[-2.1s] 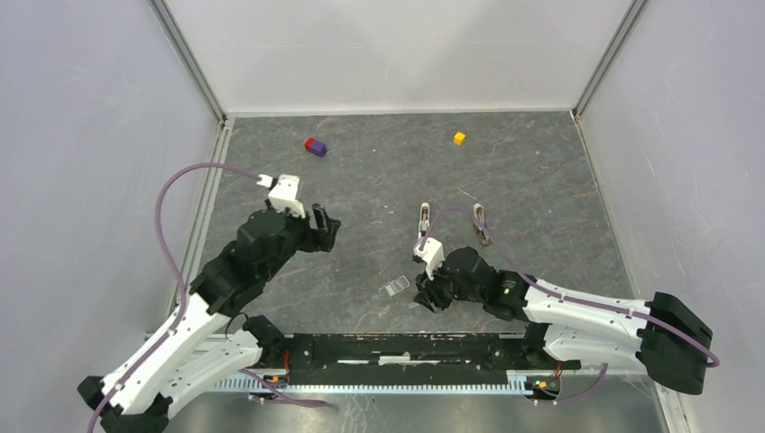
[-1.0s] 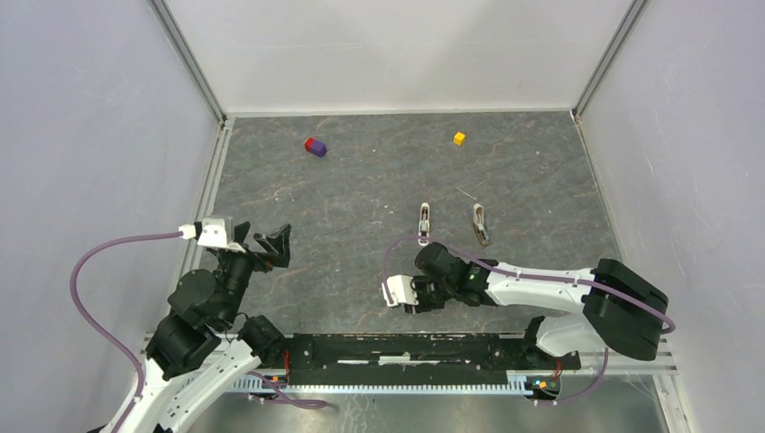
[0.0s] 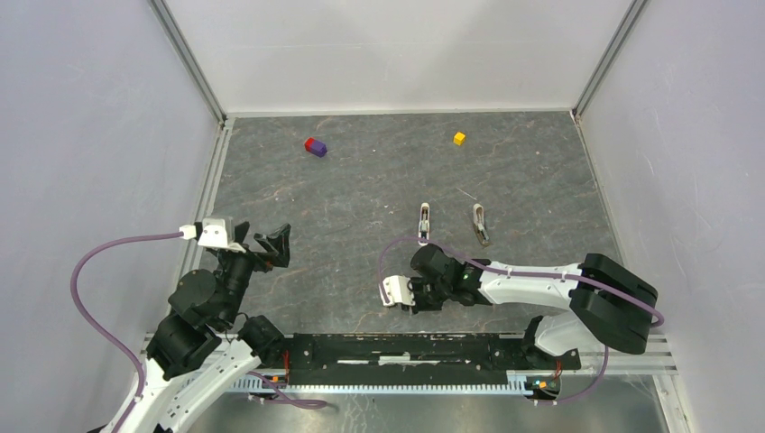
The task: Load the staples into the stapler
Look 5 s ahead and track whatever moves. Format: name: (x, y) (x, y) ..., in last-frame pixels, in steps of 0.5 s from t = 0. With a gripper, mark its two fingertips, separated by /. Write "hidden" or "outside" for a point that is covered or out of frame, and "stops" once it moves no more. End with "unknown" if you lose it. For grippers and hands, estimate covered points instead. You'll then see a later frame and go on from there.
robot's right gripper: (412, 306)/(412, 303) (412, 300)/(412, 297) (419, 246)/(421, 244) (419, 230)/(422, 229) (423, 227)/(425, 227) stops

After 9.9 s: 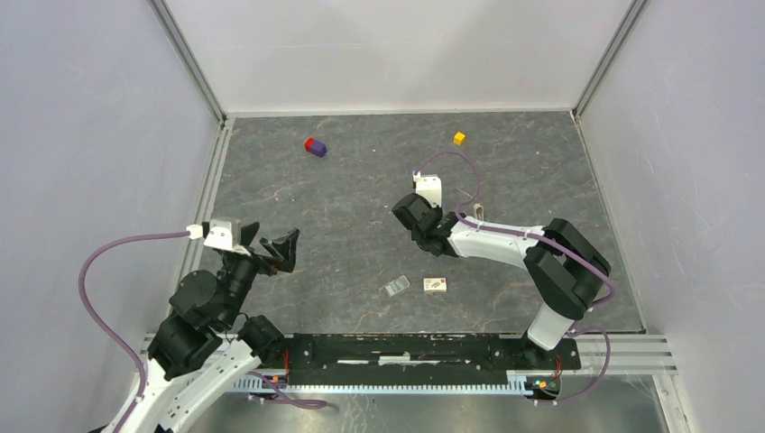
robot's left gripper: (260, 222)/(296, 227) (260, 222)/(296, 227) (260, 222)/(296, 227) (264, 221)/(301, 226) (264, 221)/(302, 226) (264, 221)/(302, 226) (276, 219)/(313, 224) (358, 223)/(381, 227) (408, 229)/(430, 236) (418, 232)/(436, 239) (415, 237)/(430, 244)
robot's right gripper: (424, 225)/(430, 225) (426, 225)/(432, 224) (426, 228)/(431, 228) (428, 220)/(435, 219) (427, 220)/(435, 219) (428, 224)/(436, 223) (428, 223)/(438, 222) (435, 198)/(448, 196) (433, 190)/(441, 188) (434, 194)/(442, 192) (436, 202)/(444, 200)

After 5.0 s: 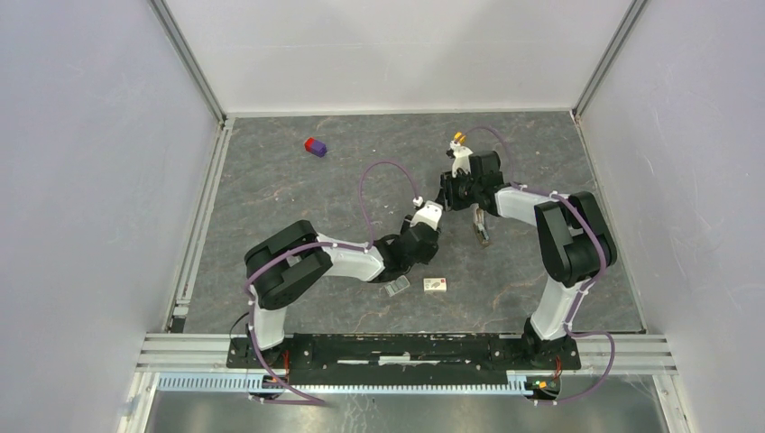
robot's left gripper: (415, 237)/(429, 243) (413, 235)/(421, 238) (413, 234)/(421, 238) (413, 234)/(420, 238) (403, 226)/(422, 234) (403, 226)/(416, 229) (408, 233)/(418, 236) (405, 239)/(414, 241) (374, 200)/(405, 207) (309, 214)/(343, 224) (284, 218)/(321, 227)
robot's right gripper: (436, 203)/(444, 201) (433, 203)/(440, 201) (425, 202)/(431, 199) (422, 216)/(428, 213) (430, 211)/(438, 208) (422, 216)/(430, 213) (422, 223)/(428, 221) (422, 223)/(429, 221) (424, 212)/(434, 207) (405, 258)/(414, 251) (396, 276)/(403, 268)

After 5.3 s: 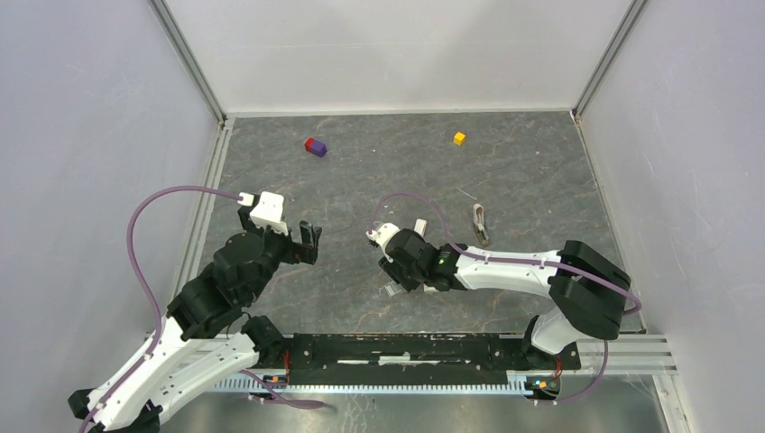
robot's right gripper: (397, 280)/(404, 272) (397, 282)/(403, 275) (398, 283)/(403, 278) (399, 283)/(403, 279) (398, 281)/(401, 279) (400, 271)/(402, 268) (450, 231)/(454, 228) (481, 234)/(485, 232) (480, 238)/(486, 236) (479, 254)/(488, 252) (476, 256)/(481, 255)

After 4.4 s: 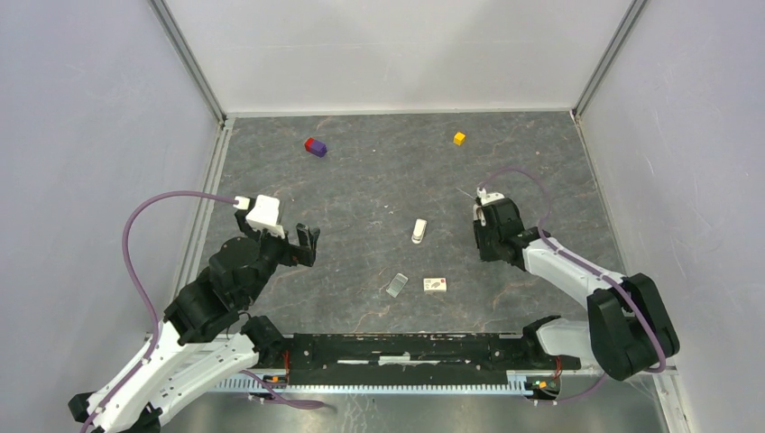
robot's left gripper: (280, 219)/(317, 228) (280, 219)/(317, 228) (313, 227)/(345, 238) (325, 233)/(353, 243) (331, 235)/(360, 246) (331, 233)/(360, 244) (350, 227)/(373, 233) (378, 217)/(393, 220) (394, 220)/(401, 222) (403, 224)/(408, 227) (405, 226)/(408, 228)
robot's right gripper: (480, 252)/(489, 251) (476, 256)/(481, 255) (447, 254)/(451, 253) (446, 246)/(452, 245) (455, 256)/(464, 253) (459, 257)/(465, 255) (450, 250)/(453, 249) (413, 243)/(415, 242) (405, 236)/(406, 235) stops

